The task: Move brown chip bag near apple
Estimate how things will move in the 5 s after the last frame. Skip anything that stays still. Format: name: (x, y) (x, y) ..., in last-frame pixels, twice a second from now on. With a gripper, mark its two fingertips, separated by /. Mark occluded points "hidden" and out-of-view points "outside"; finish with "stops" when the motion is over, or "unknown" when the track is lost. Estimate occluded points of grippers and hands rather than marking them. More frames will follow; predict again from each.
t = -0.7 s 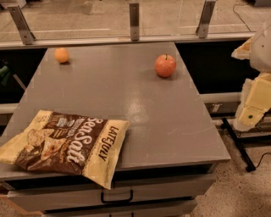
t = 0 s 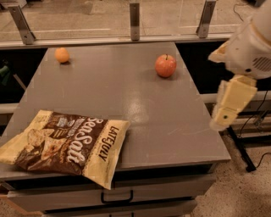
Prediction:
brown chip bag: (69, 145) (69, 145) (69, 145) (68, 144) (67, 143) (74, 138) (86, 129) (100, 120) (113, 118) (134, 110) (150, 100)
robot gripper: (209, 58)/(216, 128) (158, 74)/(164, 140) (126, 90)/(129, 153) (107, 108)/(110, 160) (100, 126)/(105, 151) (111, 123)/(114, 132) (122, 112)/(124, 115) (132, 101)/(135, 104) (145, 98)/(147, 101) (165, 88)/(167, 91) (180, 77)/(182, 80)

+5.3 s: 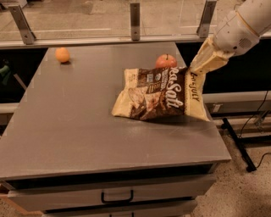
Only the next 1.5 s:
brown chip bag: (161, 94) (164, 92) (166, 91) (166, 92)
robot gripper: (189, 69)/(192, 72) (192, 69)/(195, 72) (195, 68)/(198, 72) (193, 52)/(204, 83)

